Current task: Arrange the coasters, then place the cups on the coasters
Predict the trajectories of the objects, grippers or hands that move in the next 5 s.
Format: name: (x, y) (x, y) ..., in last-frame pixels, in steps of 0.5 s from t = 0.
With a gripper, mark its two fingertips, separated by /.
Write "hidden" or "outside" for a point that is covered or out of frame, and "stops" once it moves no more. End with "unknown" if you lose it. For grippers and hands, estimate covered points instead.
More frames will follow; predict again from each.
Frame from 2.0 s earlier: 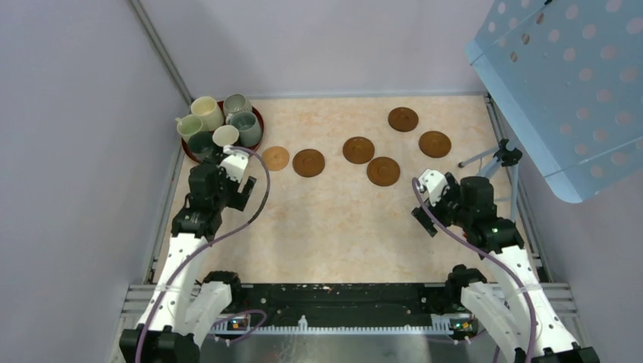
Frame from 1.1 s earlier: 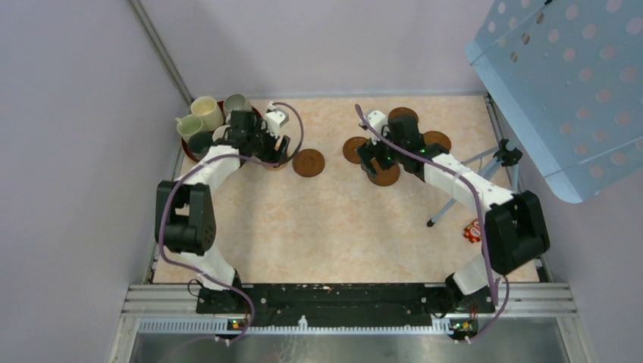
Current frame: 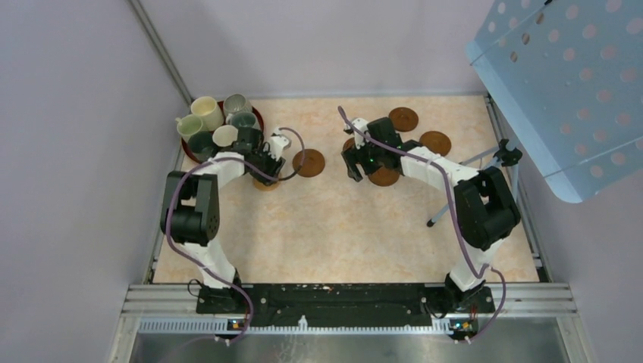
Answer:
light tan coaster: (265, 178) (231, 205) (209, 217) (209, 217) hidden (209, 217) stops
dark brown coaster: (308, 162) (308, 162) (308, 162) (308, 162) (308, 162) (308, 163) (297, 176) (273, 198) (265, 207) (262, 215) (261, 216)
dark brown coaster: (359, 150) (359, 150) (359, 150) (359, 150) (359, 150) (359, 150) (349, 162) (333, 183) (325, 199) (318, 213) (316, 216)
robot's left gripper: (267, 175)/(275, 182) (225, 206)/(234, 211) (211, 209)/(224, 215) (256, 158)/(271, 170) (289, 150)/(303, 160) (295, 154)/(308, 164) (292, 165)/(299, 171) (263, 189)/(269, 194) (251, 204)/(257, 210) (251, 204)/(258, 211) (250, 205)/(260, 215)
robot's right gripper: (349, 174)/(365, 162) (343, 202)/(355, 184) (344, 202)/(357, 184) (355, 158)/(372, 145) (364, 147)/(381, 138) (361, 147)/(376, 140) (353, 155)/(364, 148) (337, 180)/(344, 173) (324, 203)/(329, 196) (323, 209)/(328, 202) (323, 212)/(328, 204)

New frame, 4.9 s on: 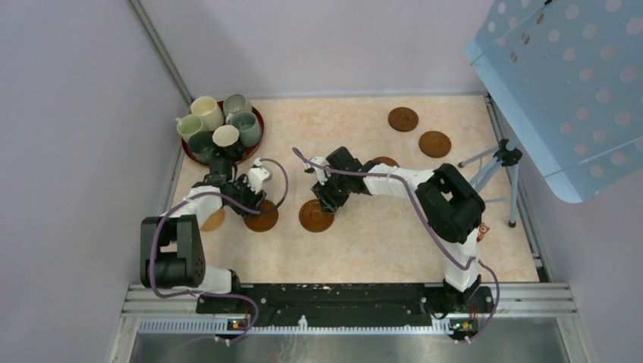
dark brown coaster: (383, 171) hidden (383, 171) (383, 171) (383, 171) (380, 174) (374, 181) (367, 188) (359, 197) (351, 207) (343, 220)
dark brown coaster: (403, 119) (403, 119) hidden (403, 119) (403, 119) (403, 119) (403, 119) (402, 121) (401, 130) (393, 159) (379, 182)
robot's left gripper: (250, 204)/(259, 213) (249, 199)/(263, 212) (295, 166)/(308, 183) (345, 153)/(359, 170) (366, 154)/(381, 172) (367, 156)/(382, 173) (362, 163)/(373, 180) (353, 172)/(364, 189) (347, 181)/(356, 199) (341, 191)/(349, 209) (337, 202)/(341, 223)
robot's right gripper: (323, 211)/(328, 204) (326, 210)/(335, 200) (368, 145)/(382, 139) (385, 122)/(399, 119) (397, 107)/(411, 107) (401, 112)/(414, 112) (401, 114)/(409, 114) (398, 124)/(405, 122) (397, 135)/(401, 134) (391, 168)/(394, 166) (379, 193)/(382, 190)

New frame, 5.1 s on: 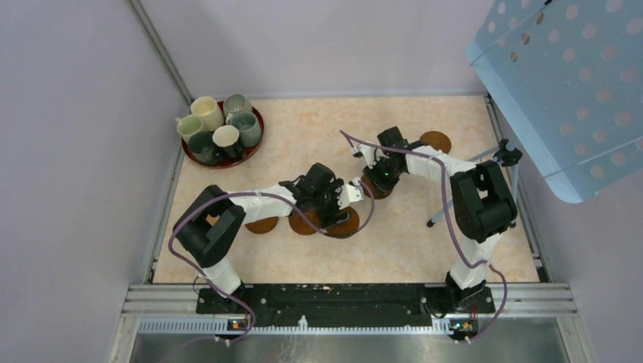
dark brown coaster: (305, 219) (296, 218) (290, 215) stops
dark brown coaster: (342, 222) (333, 223) (327, 218) stops
dark brown coaster: (377, 185) (373, 190) (373, 203) (373, 208) (373, 208) (373, 208) (373, 208) (373, 208) (373, 208) (370, 200) (367, 191)
dark brown coaster: (435, 144) (435, 144) (435, 144) (435, 144) (435, 144) (431, 151) (425, 163) (416, 175) (414, 178) stops
robot's left gripper: (335, 203)/(339, 224) (322, 201)/(328, 220) (310, 194)/(321, 214) (312, 189)/(324, 210) (312, 186)/(326, 207) (312, 186)/(326, 207) (313, 186)/(326, 207) (339, 186)/(350, 208) (353, 183)/(365, 202) (351, 172)/(365, 187) (350, 162)/(364, 176)
robot's right gripper: (377, 195)/(380, 192) (368, 206)/(370, 203) (368, 224)/(372, 218) (393, 152)/(409, 145) (406, 147)/(427, 144) (412, 147)/(431, 147) (408, 169)/(421, 166) (403, 182)/(411, 179) stops

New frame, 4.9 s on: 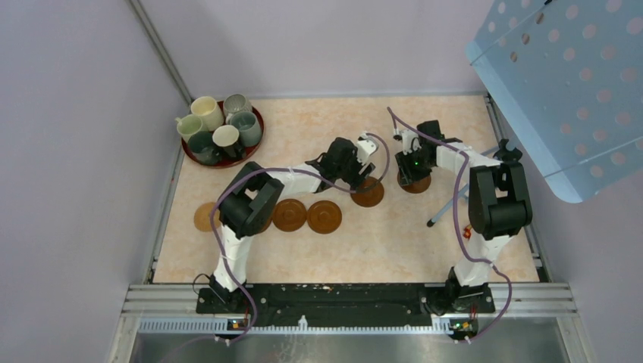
dark brown coaster: (325, 217) (325, 217) (325, 217) (325, 217) (322, 203) (322, 190) stops
dark brown coaster: (414, 178) (401, 184) (401, 185) (401, 188) (401, 189) (401, 188) (403, 188) stops
robot's left gripper: (350, 163)/(364, 177) (346, 161)/(362, 177) (331, 175)/(343, 197) (310, 196)/(321, 217) (307, 181)/(320, 197) (306, 168)/(321, 182) (303, 165)/(319, 180) (297, 162)/(313, 179) (274, 184)/(288, 203) (239, 192)/(256, 207) (220, 198)/(237, 208)
robot's right gripper: (402, 185)/(408, 182) (391, 190)/(397, 187) (389, 192)/(399, 187) (388, 197)/(399, 192) (391, 193)/(402, 188) (400, 190)/(410, 185) (403, 186)/(414, 181) (404, 184)/(416, 178) (391, 169)/(404, 162) (367, 185)/(376, 177) (310, 201)/(315, 193)

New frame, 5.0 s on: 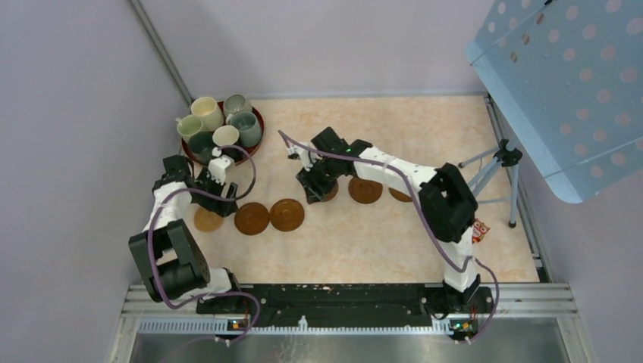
robot's left gripper: (220, 198)/(237, 208) (230, 208)/(246, 217) (228, 209)/(242, 216) (217, 210)/(232, 216) (216, 211)/(232, 219) (223, 199)/(239, 211) (234, 204)/(246, 214) (235, 210)/(243, 219) (232, 205)/(245, 217) stops
robot's right gripper: (309, 201)/(314, 193) (296, 208)/(301, 201) (295, 214)/(301, 206) (289, 217)/(295, 209) (289, 217)/(294, 209) (289, 217)/(294, 209) (292, 218)/(298, 210) (295, 221)/(301, 212) (300, 219)/(307, 210) (295, 216)/(302, 206) (294, 217)/(301, 208)

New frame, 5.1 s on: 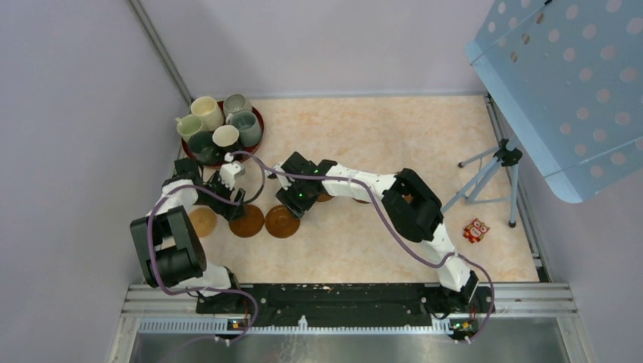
robot's left gripper: (232, 201)/(246, 213) (230, 205)/(243, 217) (232, 208)/(241, 218) (234, 211)/(241, 220) (236, 212)/(242, 221) (234, 203)/(246, 217) (220, 168)/(239, 180) (204, 151)/(230, 151) (225, 161)/(251, 155) (227, 155)/(252, 147) (230, 153)/(243, 149)
robot's right gripper: (294, 217)/(302, 208) (298, 218)/(304, 210) (302, 222)/(308, 213) (302, 224)/(308, 215) (302, 227)/(308, 218) (300, 223)/(308, 213) (310, 187)/(324, 173) (351, 184)/(367, 171) (360, 193)/(376, 181) stops

